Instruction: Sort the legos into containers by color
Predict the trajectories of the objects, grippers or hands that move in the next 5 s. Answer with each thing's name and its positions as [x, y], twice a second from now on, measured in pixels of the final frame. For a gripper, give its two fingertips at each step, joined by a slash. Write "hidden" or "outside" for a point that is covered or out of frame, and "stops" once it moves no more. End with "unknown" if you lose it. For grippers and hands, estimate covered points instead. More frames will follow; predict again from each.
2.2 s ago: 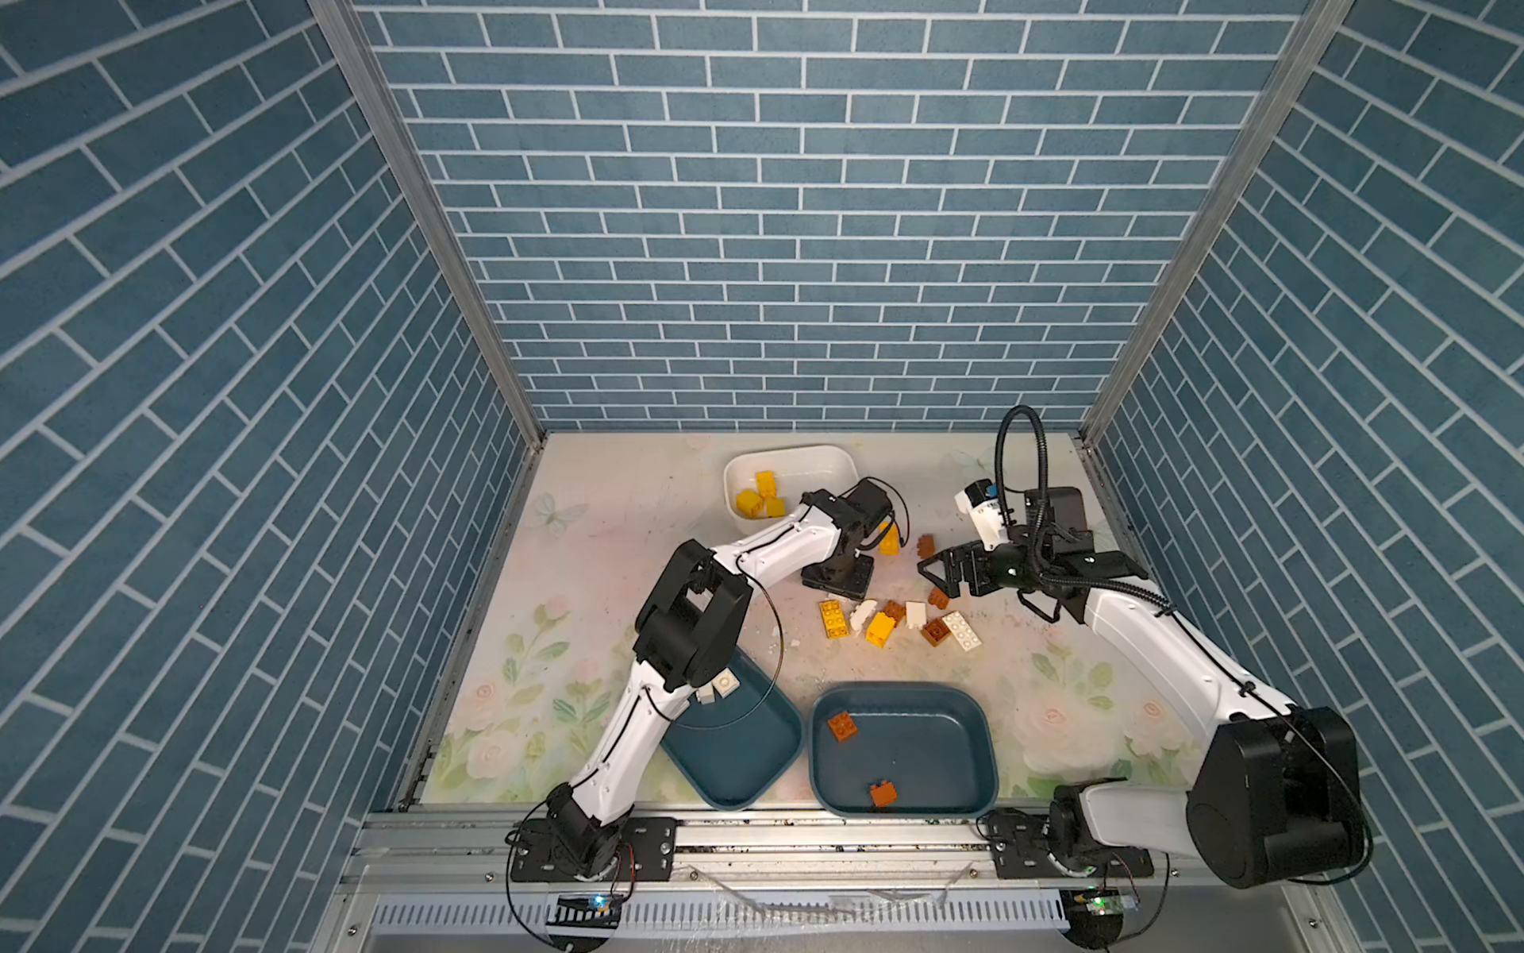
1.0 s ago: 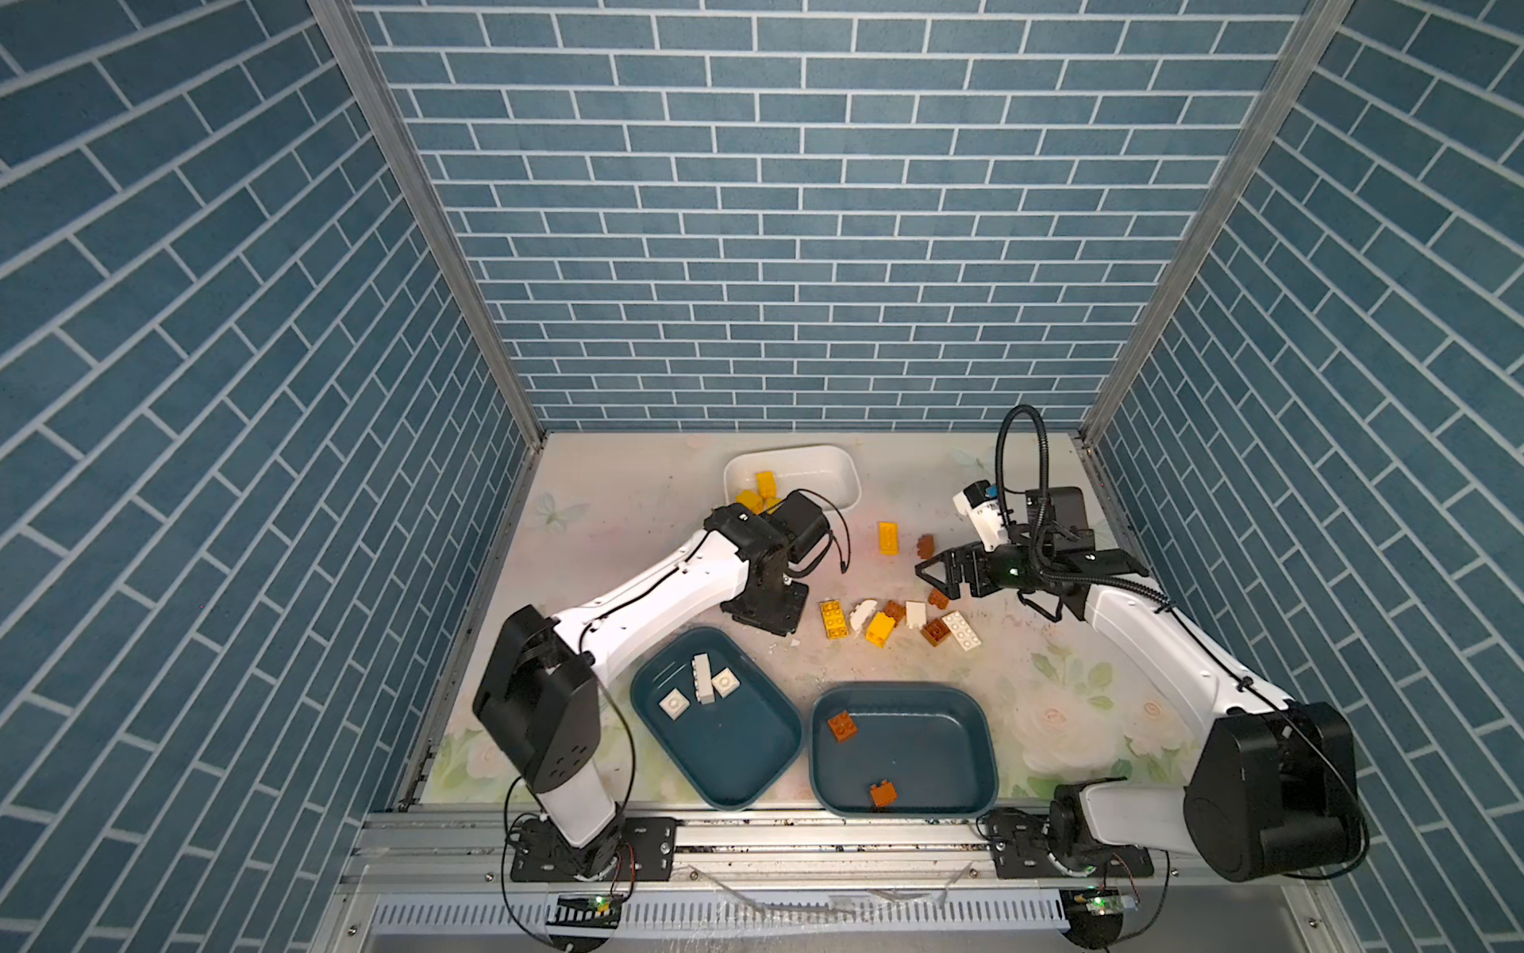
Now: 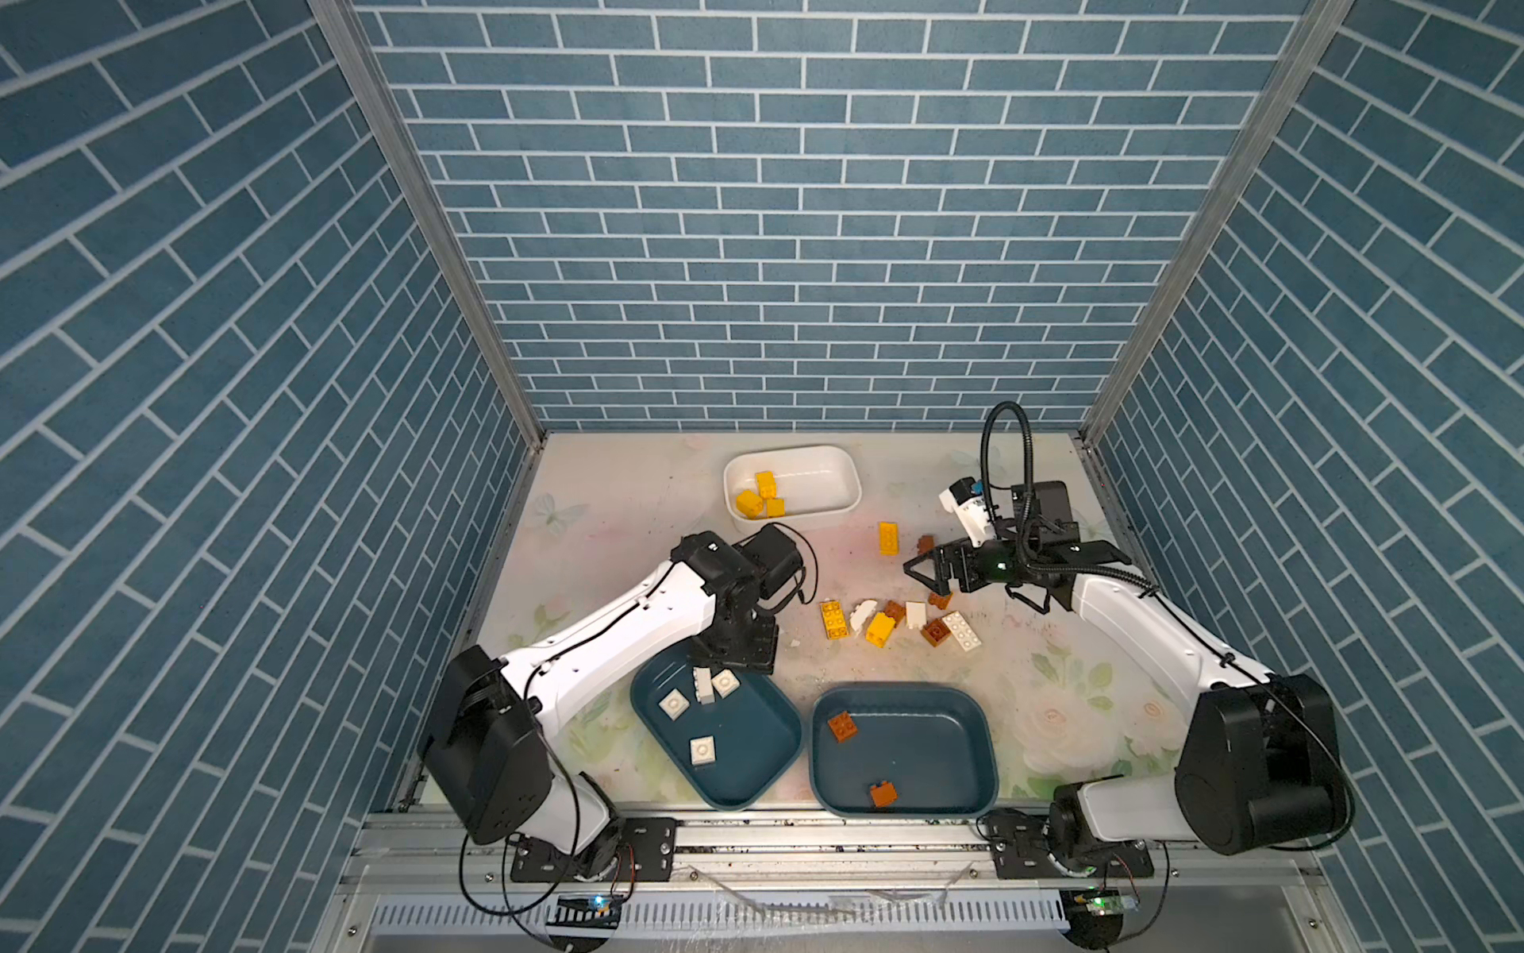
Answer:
yellow lego brick: [833, 619] [833, 619] [833, 619] [829, 619] [819, 617] [791, 534] hidden [800, 500] hidden [805, 498] [805, 498]
robot's left gripper: [716, 663]/[761, 668] [800, 597]/[839, 599] [812, 607]/[846, 602] [816, 624]/[845, 621] [807, 617]/[826, 618] [785, 533]/[803, 535] [786, 481]/[804, 482] [777, 490]/[813, 493] [823, 560]/[859, 572] [843, 601]/[869, 615] [853, 609]/[863, 615]
robot's right gripper: [906, 567]/[941, 555] [904, 559]/[941, 548] [908, 569]/[946, 557] [911, 576]/[949, 565] [911, 576]/[949, 565] [907, 558]/[944, 547] [907, 542]/[944, 531] [908, 547]/[946, 537] [911, 563]/[951, 554] [920, 587]/[962, 577] [924, 591]/[967, 582]

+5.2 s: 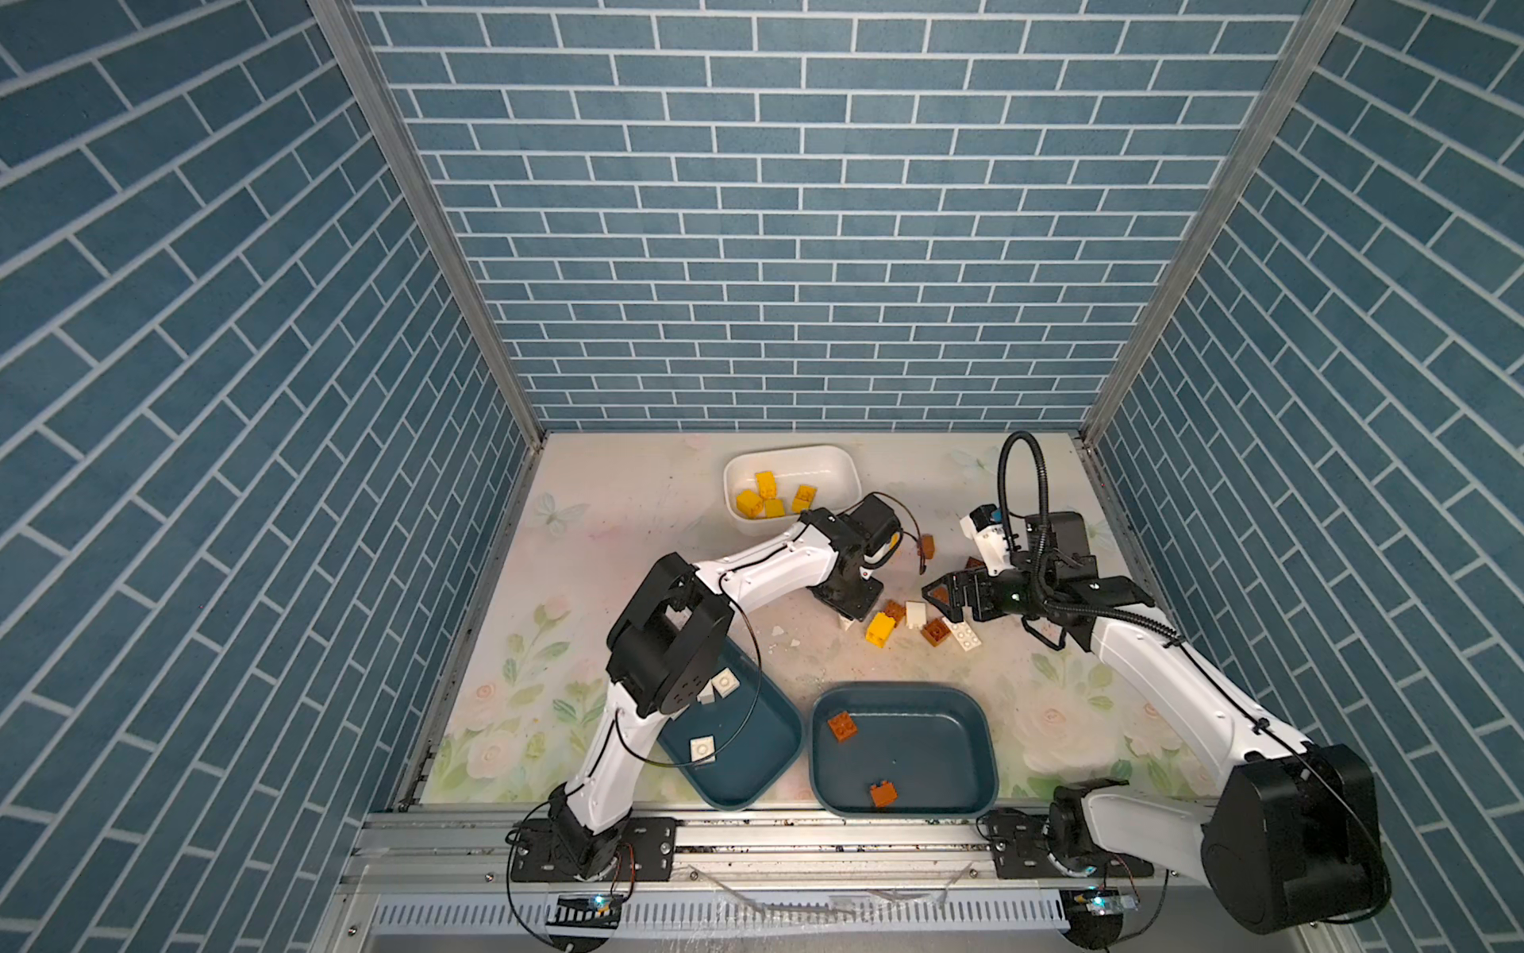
long white lego brick: [850, 615] [761, 670] [696, 709] [681, 717] stops
robot's left gripper: [845, 603]/[856, 609] [746, 633]/[760, 638] [678, 713]/[707, 715] [703, 650]/[766, 658] [728, 594]/[785, 600] [724, 596]/[778, 601] [704, 602]/[760, 608] [701, 604]/[757, 611] [691, 592]/[747, 594] [687, 581]/[741, 574] [684, 580]/[738, 571]
robot's right gripper: [924, 592]/[967, 582] [913, 587]/[953, 577] [907, 593]/[945, 582] [903, 594]/[941, 583] [889, 616]/[934, 621] [868, 618]/[906, 630] [867, 625]/[891, 638] [872, 626]/[890, 634] [844, 551]/[862, 555] [806, 476]/[820, 480] [782, 462]/[813, 471]

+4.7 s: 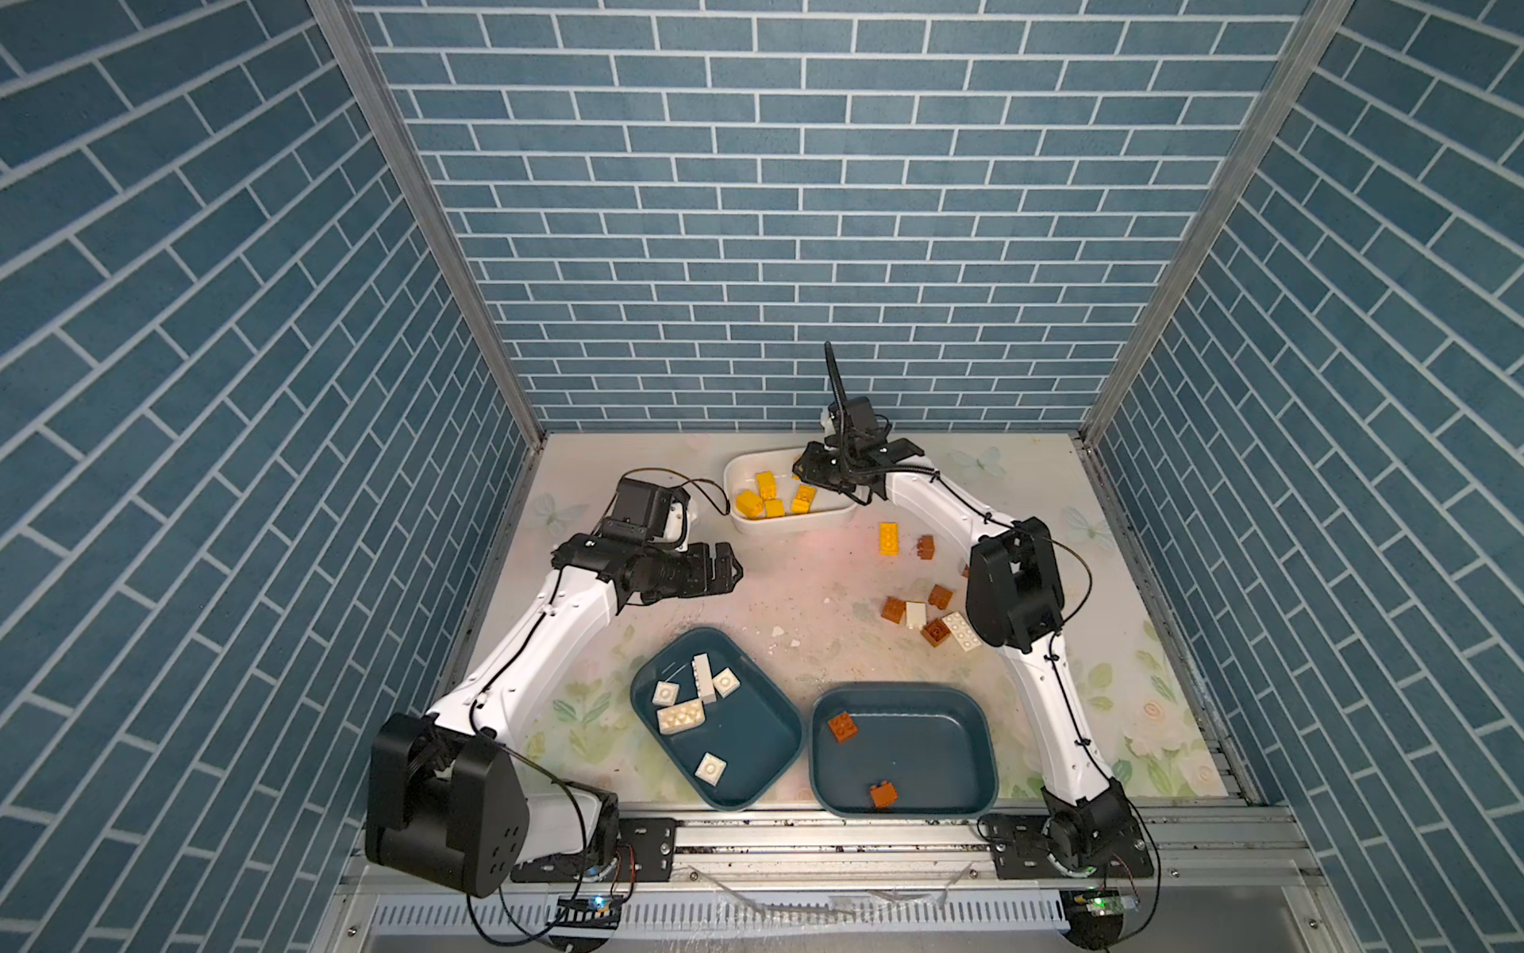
yellow lego brick: [888, 538] [888, 538] [888, 538] [888, 538] [889, 539] [893, 522] hidden [836, 496] stops
robot's right gripper: [793, 467]/[807, 471] [805, 486]/[838, 494] [874, 512]/[912, 518] [872, 535]/[905, 540] [877, 540]/[896, 543] [879, 520]/[896, 523] [826, 462]/[841, 466] [815, 478]/[845, 482] [901, 519]/[937, 523] [912, 544]/[938, 547] [920, 549]/[933, 551]

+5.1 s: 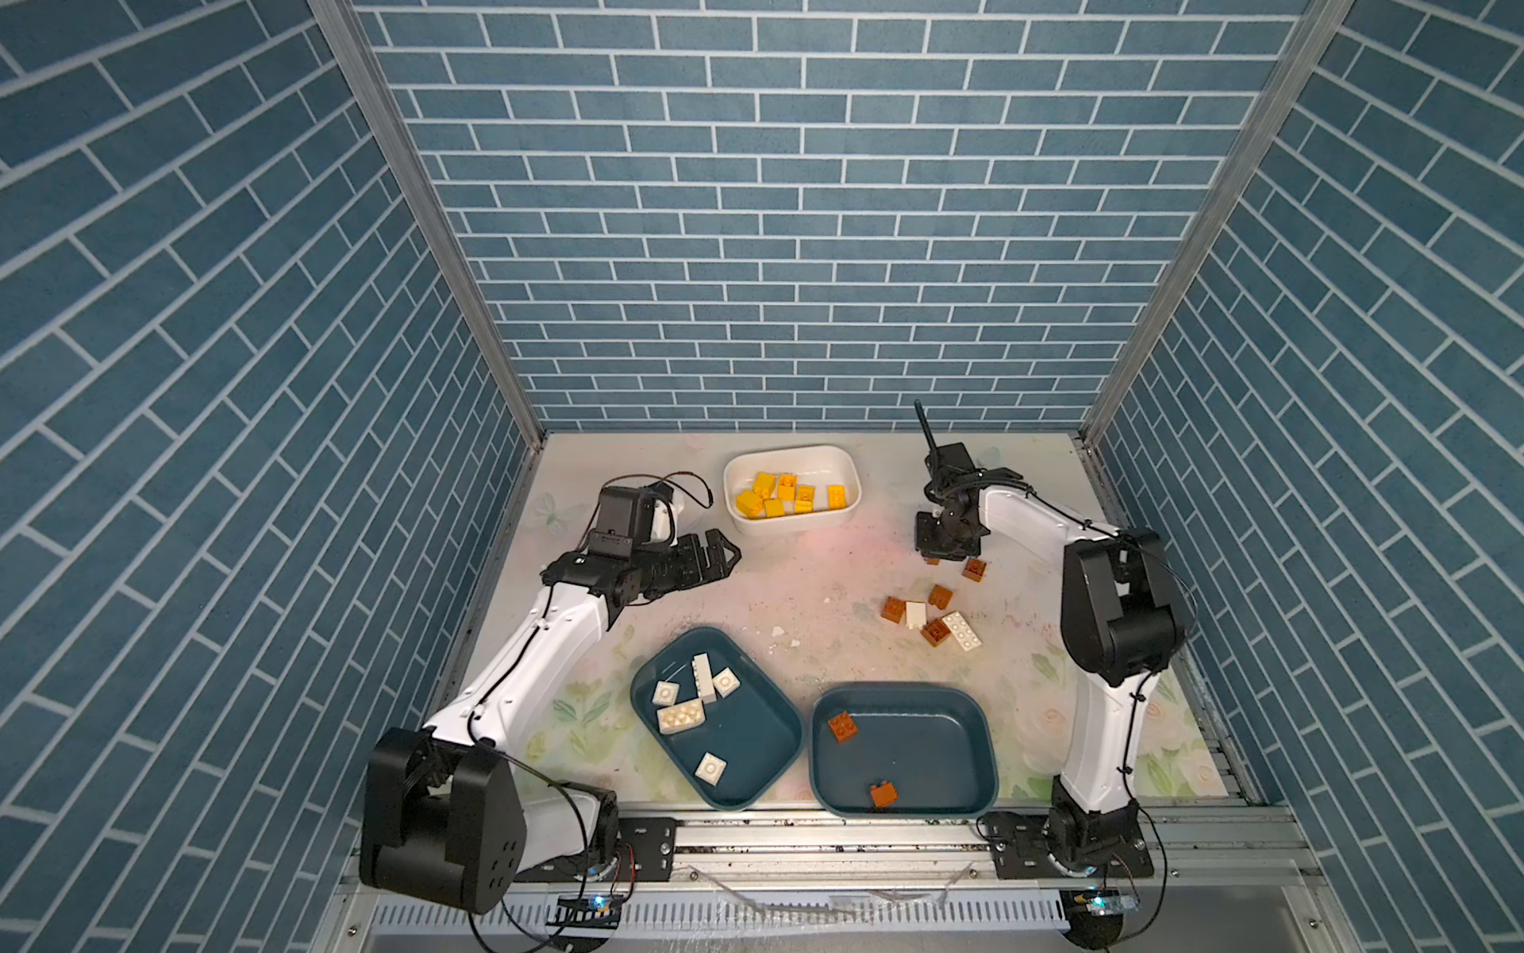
brown lego brick: [931, 553] hidden hidden [872, 760] stops
robot's left gripper: [690, 570]/[739, 554] [701, 566]/[748, 551] [712, 546]/[758, 533] [713, 547]/[759, 536] [712, 551]/[758, 540] [708, 559]/[754, 548] [705, 560]/[751, 550] [695, 561]/[741, 549] stops
robot's right gripper: [922, 552]/[935, 554] [904, 613]/[918, 611] [878, 726]/[893, 715] [879, 661]/[908, 645] [899, 624]/[923, 609] [882, 612]/[899, 591] [888, 618]/[896, 604] [848, 563]/[858, 551] [831, 576]/[840, 563] [869, 743]/[871, 721] [889, 749]/[892, 710]

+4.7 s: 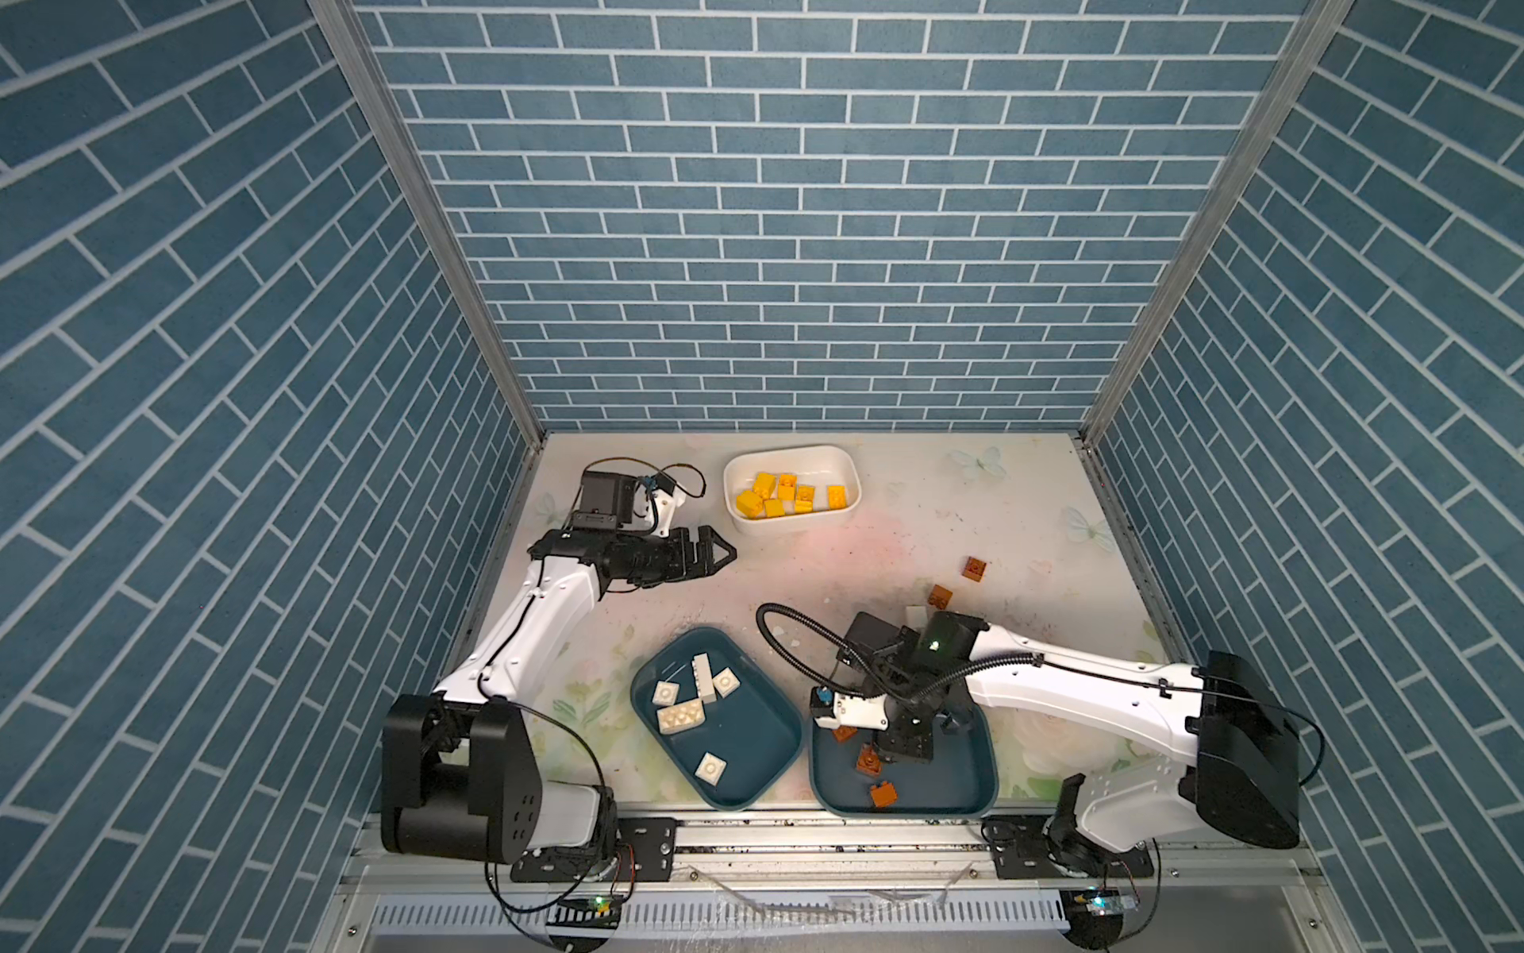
brown lego brick: [941, 596] hidden hidden hidden hidden hidden [882, 711] [867, 720] stops
robot's right gripper: [886, 758]/[887, 735] [890, 725]/[897, 685] [933, 629]/[957, 605] [932, 613]/[951, 590] [932, 601]/[939, 591] [902, 655]/[907, 641] [893, 725]/[898, 695] [913, 619]/[938, 599] [903, 613]/[934, 609] [904, 623]/[929, 619] [904, 614]/[921, 610]

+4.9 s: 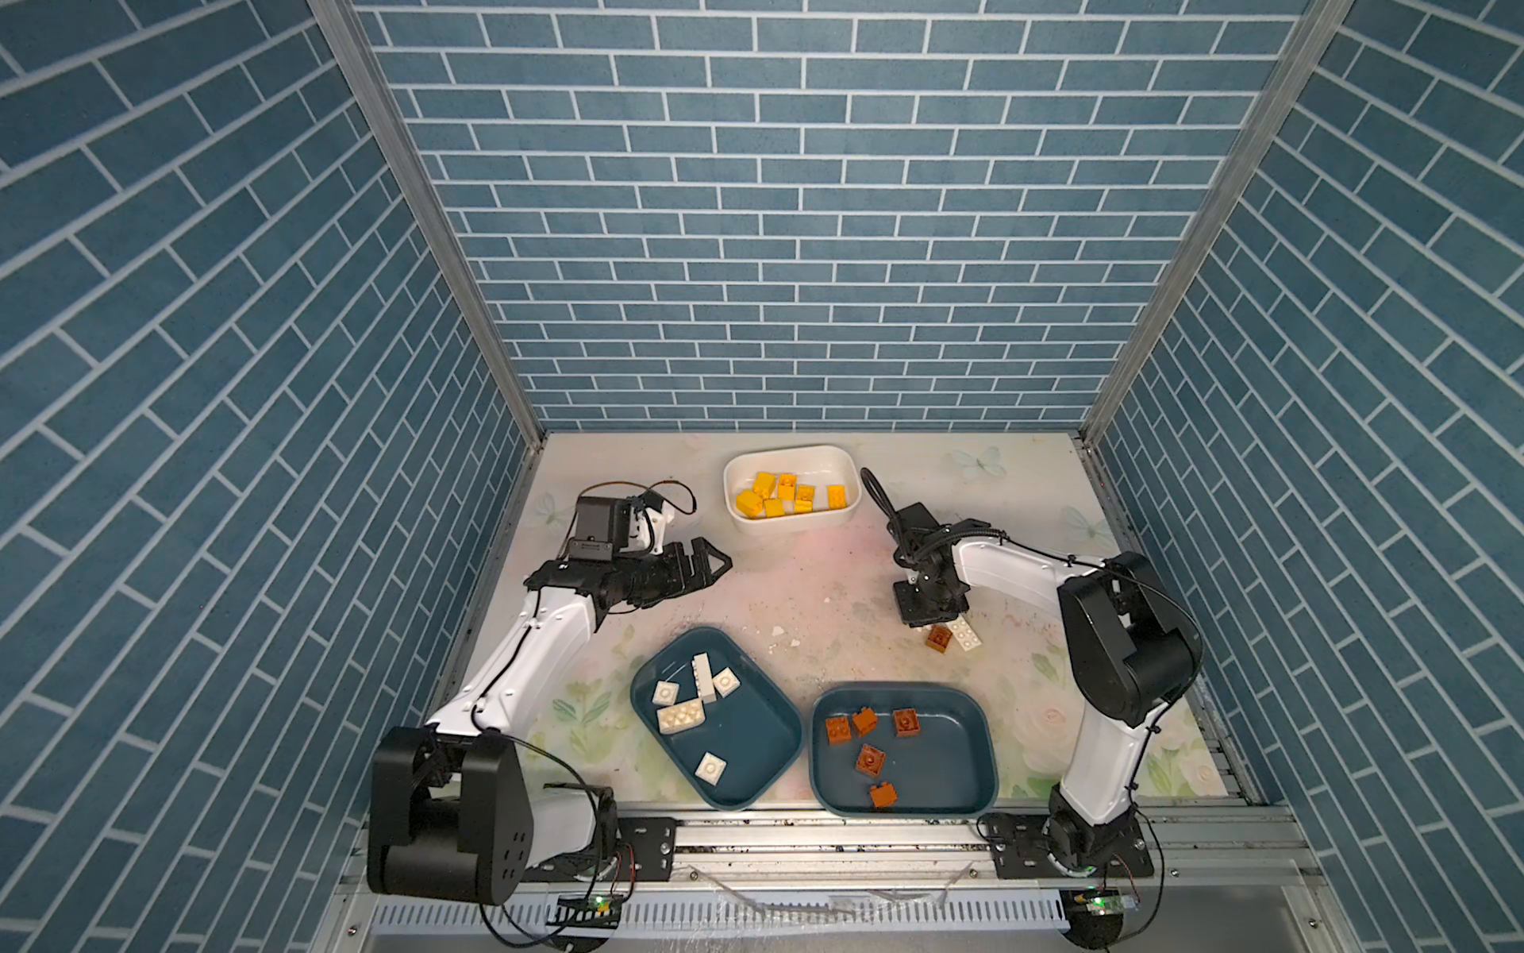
small white lego brick: hidden hidden [748, 674] [738, 710] stops
robot's right gripper: [911, 621]/[929, 618] [836, 612]/[849, 599] [753, 688]/[757, 668] [728, 703]/[734, 664] [854, 631]/[877, 601] [919, 641]/[953, 634] [914, 651]/[949, 657] [914, 632]/[943, 637] [920, 628]/[939, 629] [860, 626]/[878, 617] [891, 750]/[910, 736]

